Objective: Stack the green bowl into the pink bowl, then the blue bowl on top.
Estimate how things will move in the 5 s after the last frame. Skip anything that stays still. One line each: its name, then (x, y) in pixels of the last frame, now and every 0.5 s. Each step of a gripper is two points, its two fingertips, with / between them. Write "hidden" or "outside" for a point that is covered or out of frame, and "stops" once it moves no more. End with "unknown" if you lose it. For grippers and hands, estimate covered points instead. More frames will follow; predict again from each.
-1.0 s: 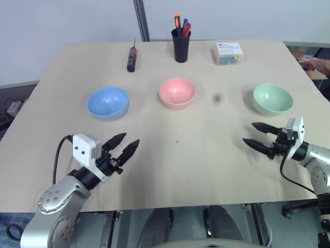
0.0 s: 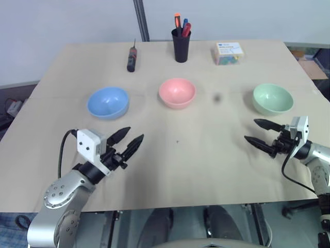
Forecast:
pink bowl: (177, 93) (177, 93) (175, 93) (172, 88) (190, 110) (192, 130) stops
green bowl: (273, 99) (273, 99) (273, 99) (273, 99) (273, 99) (273, 99) (273, 99) (273, 99) (271, 94) (225, 97) (195, 119)
left gripper: (131, 127)/(144, 134) (133, 130)/(145, 138) (125, 137)/(138, 145) (122, 137)/(136, 146) (126, 132)/(139, 141) (131, 126)/(143, 136) (145, 120)/(155, 132) (158, 114)/(167, 128) (157, 117)/(166, 131) (150, 125)/(158, 138) (141, 128)/(150, 140)
right gripper: (254, 120)/(244, 136) (197, 89)/(190, 114) (180, 97)/(174, 117) (171, 98)/(168, 107) (191, 119)/(188, 128) (187, 132)/(189, 148) (221, 98)/(216, 121) (262, 94)/(248, 107) (260, 98)/(253, 105) (224, 109)/(216, 117) (196, 121)/(195, 138)

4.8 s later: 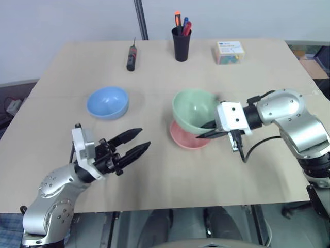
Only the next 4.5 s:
green bowl: (196, 111) (194, 130) (194, 130) (194, 130) (196, 129) (198, 129) (194, 129) stops
blue bowl: (108, 103) (108, 103) (109, 102) (110, 102) (118, 94) (136, 76) (196, 107) (194, 122) (193, 127) (194, 122)
left gripper: (143, 129)/(151, 142) (138, 127)/(147, 138) (124, 115)/(135, 124) (116, 106)/(127, 114) (123, 101)/(135, 106) (140, 87)/(152, 91) (187, 118)/(193, 130) (198, 115)/(194, 132) (138, 123)/(145, 134) (105, 140)/(117, 148)
right gripper: (200, 127)/(196, 137) (190, 113)/(193, 139) (217, 101)/(215, 125) (233, 92)/(227, 115) (233, 91)/(227, 114) (232, 90)/(225, 114) (231, 88)/(225, 112) (232, 88)/(226, 112) (255, 110)/(249, 128) (260, 116)/(256, 135)

